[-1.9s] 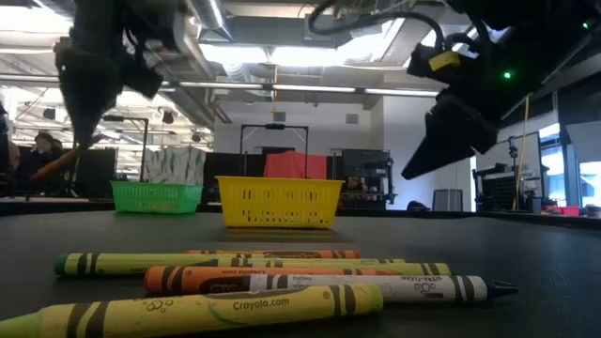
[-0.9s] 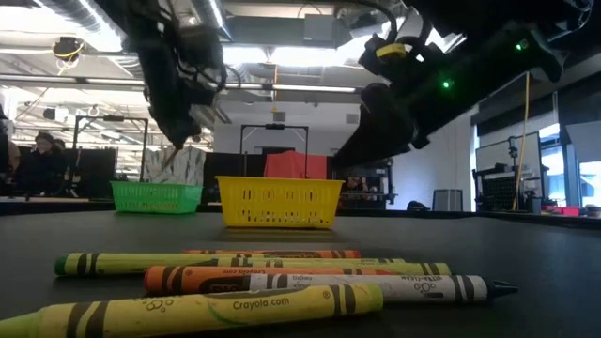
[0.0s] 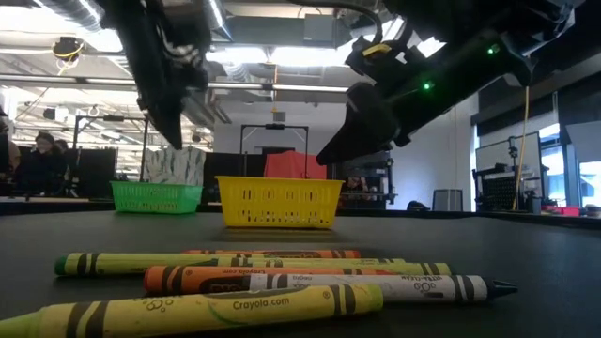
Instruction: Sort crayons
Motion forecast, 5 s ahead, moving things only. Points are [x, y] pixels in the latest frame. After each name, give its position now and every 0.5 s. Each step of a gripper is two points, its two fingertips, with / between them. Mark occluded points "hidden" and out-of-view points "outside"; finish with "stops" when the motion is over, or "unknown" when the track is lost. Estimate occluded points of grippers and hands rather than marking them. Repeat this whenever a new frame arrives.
orange crayon: hidden hidden hidden hidden hidden hidden hidden hidden [28, 80] [81, 96] [168, 122]
left gripper: [177, 149]/[181, 147] [109, 126]/[115, 125] [62, 56]/[71, 52] outside outside outside outside outside [21, 86]/[28, 82] [77, 101]/[84, 97] [172, 126]/[177, 122]
right gripper: [316, 159]/[321, 165] [313, 161]/[318, 168] [324, 156]/[330, 165] [322, 146]/[330, 161] [318, 138]/[328, 156] [317, 137]/[327, 155] [316, 136]/[327, 154] [316, 137]/[326, 154] [314, 138]/[325, 155] [317, 140]/[326, 153] [322, 141]/[329, 150]

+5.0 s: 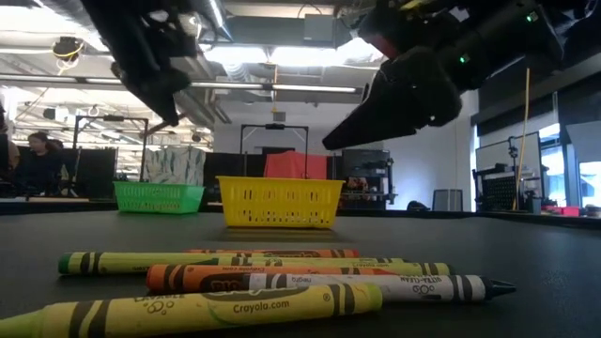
orange crayon: [168, 122] [155, 143] [144, 162] hidden hidden hidden hidden hidden hidden hidden hidden
left gripper: [172, 126]/[177, 122] [160, 146]/[165, 143] [150, 165]/[157, 163] [164, 166]/[190, 132] [192, 163]/[198, 160] [125, 154]/[131, 152] [66, 162]/[72, 161] outside outside outside outside
right gripper: [322, 141]/[329, 150] [331, 150]/[336, 158] [336, 157]/[342, 163] [331, 151]/[335, 158] [323, 137]/[330, 149] [328, 103]/[328, 117] [327, 89]/[321, 107] [321, 94]/[313, 115] [313, 73]/[306, 99] stops

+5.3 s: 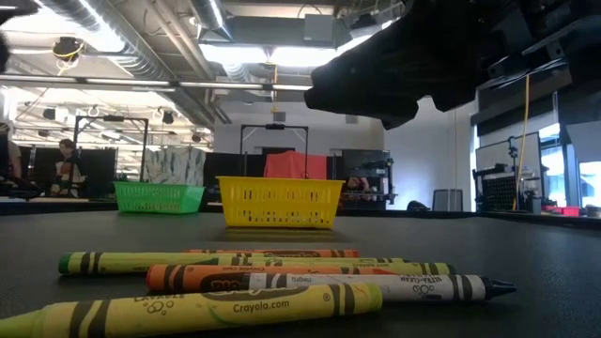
red crayon: hidden [69, 110] [153, 116] [172, 130] [169, 162] hidden hidden hidden hidden hidden hidden
left gripper: outside [61, 113]/[67, 108] [161, 117]/[167, 113] [177, 132]/[182, 129] [172, 164]/[178, 162] [169, 180]/[194, 161] [183, 166]/[193, 160] [129, 148]/[135, 145] [58, 129]/[64, 126] outside outside
right gripper: [312, 73]/[305, 99] [307, 69]/[303, 93] [295, 90]/[295, 110] [280, 140]/[285, 149] [284, 160]/[289, 167] [286, 162]/[291, 171] [286, 162]/[291, 170] [288, 139]/[290, 150] [289, 110]/[290, 126] [295, 94]/[294, 114] [304, 85]/[303, 110]

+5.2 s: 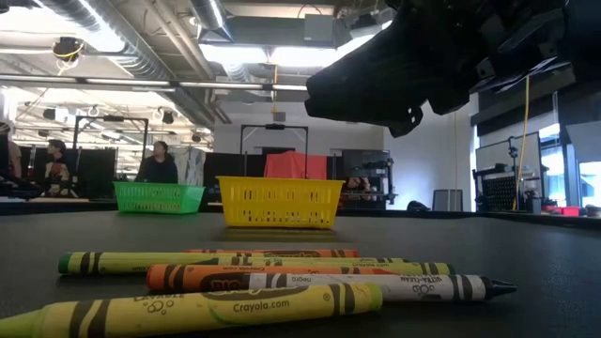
gray crayon: hidden hidden hidden hidden hidden hidden [206, 24] [238, 24] [270, 24] [271, 68] [271, 111]
left gripper: outside outside outside outside outside outside [190, 0]/[210, 0] [221, 0]/[238, 0] [253, 0]/[266, 0] [181, 45]/[191, 41] [109, 89]/[117, 81]
right gripper: [307, 82]/[306, 108] [307, 83]/[306, 109] [308, 85]/[307, 110] [308, 85]/[307, 110] [302, 73]/[302, 101] [277, 32]/[281, 64] [257, 0]/[264, 33] [257, 1]/[261, 23] [256, 1]/[258, 13] [260, 56]/[260, 66] [263, 110]/[261, 120]

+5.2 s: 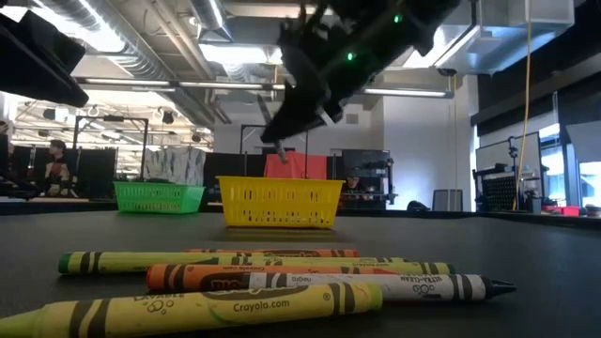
gray crayon: [271, 129] [279, 155] hidden hidden hidden hidden hidden hidden hidden hidden hidden
left gripper: [80, 107]/[87, 98] [86, 104]/[93, 94] [86, 102]/[94, 93] [91, 103]/[99, 94] [99, 109]/[107, 100] outside outside outside outside outside outside
right gripper: [264, 132]/[262, 141] [273, 167]/[277, 173] [271, 177]/[283, 182] [254, 69]/[261, 90] [229, 48]/[239, 78] [208, 99]/[228, 128] [205, 98]/[227, 128] stops

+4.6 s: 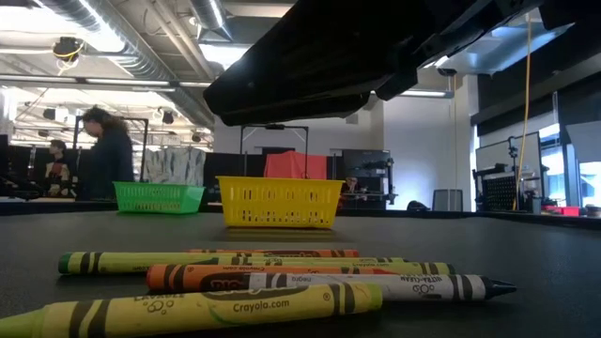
green crayon: hidden hidden hidden [16, 17] [47, 24] [80, 26] [78, 21] hidden hidden hidden hidden
left gripper: outside outside outside [9, 23]/[13, 6] [44, 29]/[46, 14] [81, 31]/[82, 16] [84, 21]/[83, 6] [67, 9]/[59, 1] [52, 0]/[33, 0] [54, 0]/[35, 0] [57, 0]/[38, 0]
right gripper: [204, 93]/[225, 124] [203, 98]/[224, 126] [171, 36]/[203, 80] [172, 5]/[183, 35] [139, 3]/[170, 45] [100, 2]/[138, 33] [79, 0]/[104, 8] outside outside outside outside

